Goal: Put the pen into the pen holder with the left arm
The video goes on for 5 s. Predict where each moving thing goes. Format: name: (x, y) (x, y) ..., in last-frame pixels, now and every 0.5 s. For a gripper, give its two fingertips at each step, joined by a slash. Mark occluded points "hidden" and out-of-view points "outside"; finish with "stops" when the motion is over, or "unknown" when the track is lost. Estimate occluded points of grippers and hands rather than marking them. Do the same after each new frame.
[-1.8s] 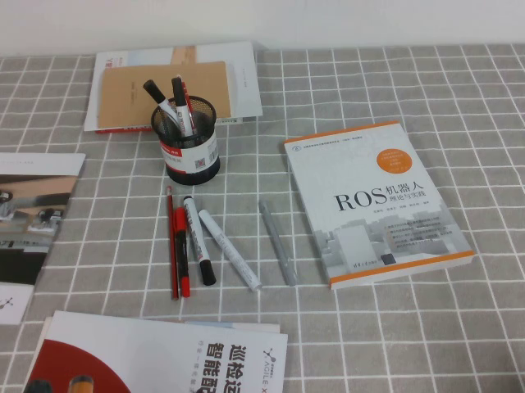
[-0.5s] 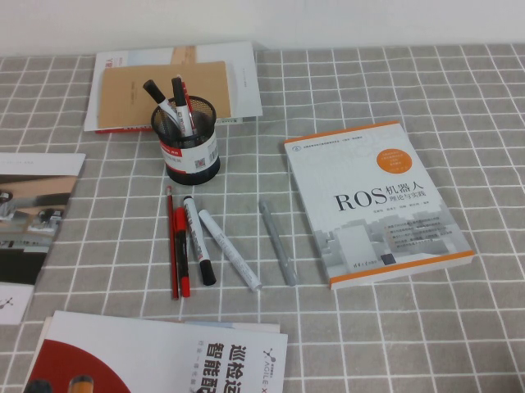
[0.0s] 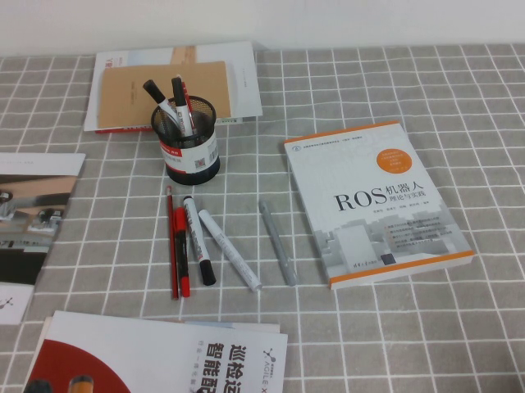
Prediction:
thin red pencil: (172, 242) (172, 242) (172, 242) (172, 242) (172, 242) (170, 242) (166, 243) (160, 244) (145, 241) (134, 178) (151, 89)
robot's left gripper: outside outside (73, 298)/(73, 298) (167, 268)/(167, 268) (157, 252)/(183, 254) (146, 245)/(172, 246) (154, 241)/(179, 242) (163, 246)/(165, 247) (145, 243)/(147, 243) (132, 189)/(134, 190) (150, 79)/(152, 80)

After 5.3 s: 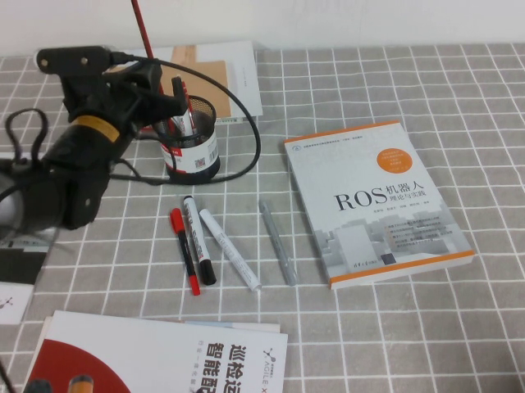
thin red pencil: (154, 80) (157, 83) (179, 94) (196, 103) stops
robot's left gripper: (154, 67)/(156, 67) (157, 70)/(159, 70) (148, 83)/(171, 83) (153, 36)/(171, 38) (132, 73)/(132, 73) (46, 237)/(46, 237) (49, 303)/(49, 303) outside outside stops

